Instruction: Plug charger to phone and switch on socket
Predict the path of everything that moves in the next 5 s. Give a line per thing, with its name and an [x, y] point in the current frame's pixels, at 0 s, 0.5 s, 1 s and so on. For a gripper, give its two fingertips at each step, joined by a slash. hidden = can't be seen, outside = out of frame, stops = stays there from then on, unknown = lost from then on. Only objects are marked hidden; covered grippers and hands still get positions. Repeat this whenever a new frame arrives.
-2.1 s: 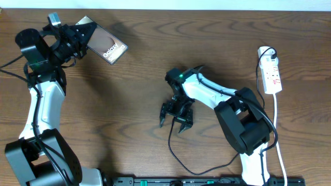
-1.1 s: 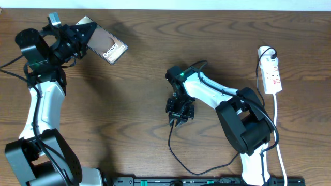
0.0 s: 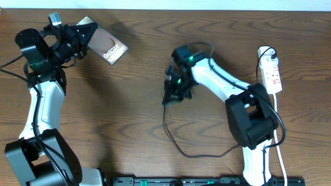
Galaxy smartphone: [102, 41] [101, 41] [102, 42] [102, 42] [102, 42] [102, 42] [102, 42] [102, 42] [101, 38] [98, 33] [107, 34]
black charger cable: [225, 153] [217, 136] [209, 131] [222, 131] [229, 131] [230, 130] [220, 131] [211, 133] [203, 130] [198, 128] [197, 128]
robot's left gripper: [96, 26]/[96, 25] [97, 24]/[97, 24] [104, 25]/[104, 25] [104, 25]/[105, 25] [105, 25]/[105, 25] [105, 26]/[105, 26] [105, 26]/[105, 26] [105, 26]/[105, 26] [101, 20]/[101, 20] [97, 16]/[97, 16] [106, 16]/[106, 16]
robot's right gripper: [164, 102]/[164, 102] [158, 70]/[158, 70] [149, 71]/[149, 71] [165, 60]/[165, 60] [190, 53]/[190, 53] [190, 54]/[190, 54] [165, 56]/[165, 56] [155, 62]/[155, 62] [137, 65]/[137, 65] [133, 66]/[133, 66] [132, 67]/[132, 67]

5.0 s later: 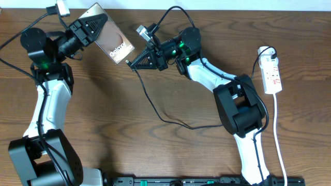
Galaxy smartphone: [107, 34] [107, 34] [108, 35] [108, 36] [109, 36] [109, 37] [109, 36] [107, 35] [106, 33] [103, 30] [101, 25]
black charger cable: [197, 128] [197, 128] [197, 128] [197, 128] [197, 128] [197, 128] [197, 127] [196, 127] [195, 126] [193, 124] [191, 122]
robot's left gripper: [106, 16]/[106, 16] [106, 16]/[106, 16] [108, 19]/[108, 19] [109, 20]/[109, 19] [110, 19]/[110, 19] [111, 20]/[111, 20] [111, 19]/[111, 19] [110, 18]/[110, 18] [109, 17]/[109, 17] [104, 12]/[104, 12] [100, 9]/[101, 9]
robot's right gripper: [132, 67]/[132, 67] [132, 67]/[132, 67] [132, 67]/[132, 67] [132, 67]/[132, 67] [132, 67]/[132, 67] [133, 65]/[133, 65] [134, 65]/[134, 65] [133, 63]/[133, 63] [128, 63]/[128, 63] [126, 59]/[126, 59] [125, 55]/[125, 55]

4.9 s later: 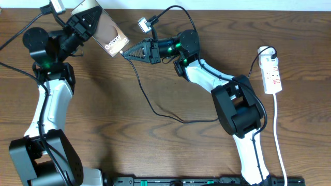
Galaxy smartphone: [101, 25] [100, 25] [99, 24] [97, 21] [89, 20] [89, 20] [90, 20] stops
black charger cable: [191, 122] [191, 121] [191, 119] [189, 118] [189, 117] [188, 115] stops
robot's left gripper: [100, 9]/[101, 9] [100, 9]/[101, 9] [99, 7]/[99, 7] [94, 5]/[95, 5] [84, 5]/[84, 5] [84, 5]/[84, 5] [84, 5]/[85, 5] [86, 6]/[86, 5] stops
robot's right gripper: [125, 55]/[125, 55] [127, 50]/[127, 50] [127, 47]/[127, 47] [127, 45]/[127, 45] [129, 43]/[129, 43] [129, 38]/[129, 38] [124, 40]/[124, 40] stops

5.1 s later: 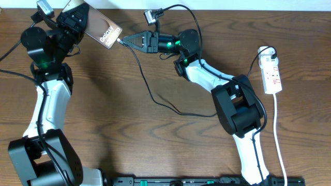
Galaxy smartphone: [93, 19] [93, 20] [93, 20] [93, 19] [88, 15] [87, 16] [86, 16] [79, 15] [71, 16] [64, 19] [61, 20]
black charger cable: [186, 114] [186, 114] [186, 114] [186, 114] [188, 116] [194, 118] [196, 118] [196, 118] [196, 118] [196, 118] [200, 120]
robot's left gripper: [87, 6]/[87, 5] [87, 7]/[88, 7] [87, 6]/[88, 6] [88, 6]/[88, 5] outside [81, 0]/[81, 0] outside outside [50, 1]/[50, 1] [54, 3]/[54, 2] [55, 3]/[55, 3]
robot's right gripper: [124, 41]/[124, 41] [124, 41]/[124, 41] [124, 41]/[124, 41] [124, 41]/[124, 41] [131, 44]/[131, 44] [147, 45]/[147, 45] [147, 47]/[157, 51] [143, 45]/[164, 43] [139, 49]/[161, 44] [137, 61]/[158, 57] [143, 63]/[154, 61]

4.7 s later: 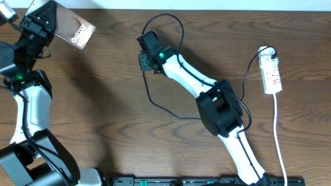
Galaxy smartphone: [61, 20] [61, 20] [62, 21] [62, 21] [62, 21] [63, 22] [63, 22] [63, 22] [64, 22] [70, 25] [77, 28]
black charger cable: [196, 118] [202, 121] [210, 126] [221, 138] [221, 138] [221, 138] [220, 138] [218, 138] [216, 137] [207, 132] [199, 127]
robot's left gripper: [54, 3]/[54, 2] [55, 3]/[55, 3] [55, 3]/[55, 3] [56, 4]/[56, 3] [56, 4]/[56, 3] [56, 4]/[56, 4] [57, 4]/[56, 4] [57, 4]/[56, 4] [57, 4]/[56, 4] [59, 5]/[59, 4] [79, 12]/[79, 11]
robot's right gripper: [143, 61]/[153, 59] [147, 63]/[151, 62] [156, 73]/[156, 73] [171, 87]/[171, 87] [158, 87]/[179, 81] [158, 74]/[172, 70] [166, 75]/[171, 74] [167, 74]/[167, 74] [148, 86]/[148, 86] [139, 82]/[139, 82] [124, 72]/[124, 72]

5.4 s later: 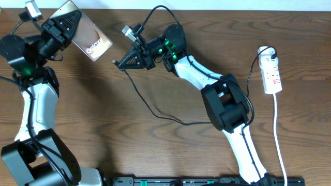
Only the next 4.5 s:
Galaxy smartphone: [82, 30] [83, 32] [89, 31] [90, 31] [92, 33] [95, 33] [92, 32] stops
robot's left gripper: [80, 13]/[80, 12] [82, 14]/[82, 14] [89, 13]/[89, 13] [89, 13]/[89, 13] [91, 15]/[92, 15] [96, 15]/[96, 15] [89, 14]/[89, 13] stops

